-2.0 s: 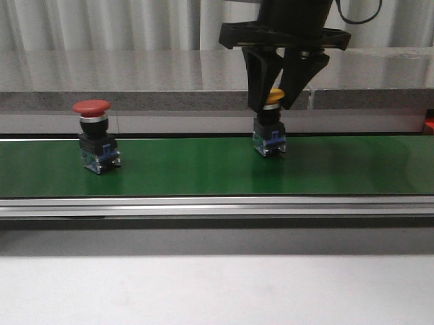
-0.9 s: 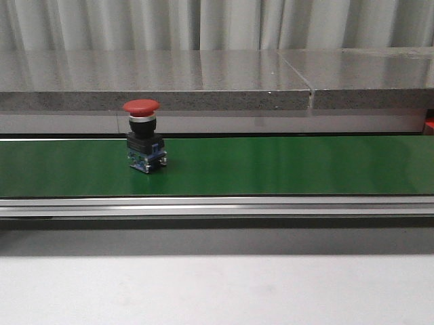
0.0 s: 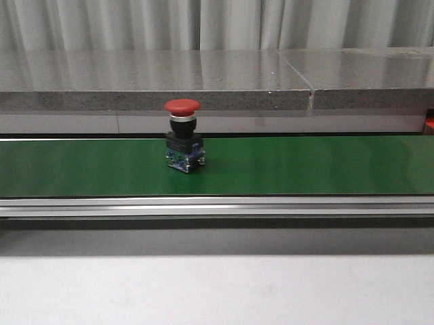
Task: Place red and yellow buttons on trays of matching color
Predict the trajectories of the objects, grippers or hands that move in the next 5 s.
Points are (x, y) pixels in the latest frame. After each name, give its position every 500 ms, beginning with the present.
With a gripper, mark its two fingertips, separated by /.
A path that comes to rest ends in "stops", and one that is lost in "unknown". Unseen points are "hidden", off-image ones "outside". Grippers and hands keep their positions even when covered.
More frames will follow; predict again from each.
red mushroom push button: (184, 136) (206, 135) (228, 135) (250, 135) (272, 135) (293, 135) (316, 135) (338, 134) (362, 112) hidden hidden
robot's right gripper: outside outside outside outside outside outside (416, 37)/outside (347, 99)/(378, 98) (341, 114)/(361, 112) outside outside

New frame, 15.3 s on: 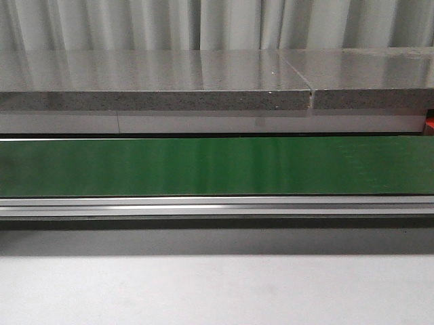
red mushroom push button: hidden hidden hidden (1, 135) (7, 133) (27, 133) (48, 133) (67, 133) (86, 133) (105, 132) (126, 132)

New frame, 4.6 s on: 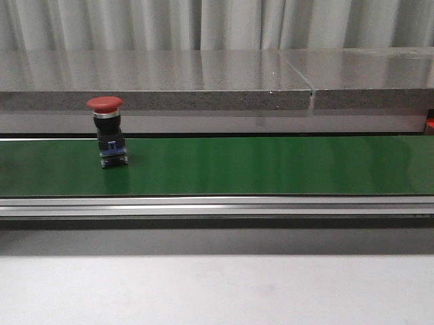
red mushroom push button: (109, 132) (130, 132) (151, 132) (172, 132) (193, 132) (214, 131) (233, 131) (254, 131) (269, 130) (330, 97) hidden
yellow mushroom push button: hidden hidden hidden (1, 138) (10, 136) (29, 135) (48, 135) (68, 135) (89, 135) (111, 135) (134, 134)
robot's right gripper: outside outside outside outside outside outside outside/(361, 1) (254, 68)/(299, 75) (258, 111)/(285, 110) (284, 88)/(309, 87) (418, 23)/outside

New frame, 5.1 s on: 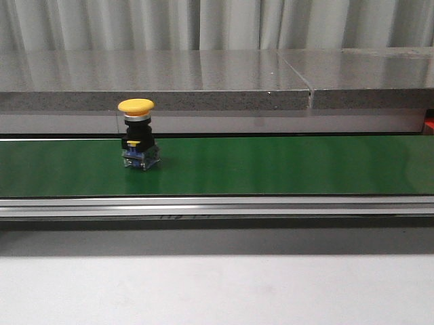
yellow mushroom push button: (139, 134) (157, 134) (176, 134) (199, 134) (220, 134) (240, 133) (262, 133) (283, 133) (306, 133) (327, 132) (345, 132)
robot's right gripper: outside outside outside outside outside outside outside outside outside outside (371, 83)/(407, 89)

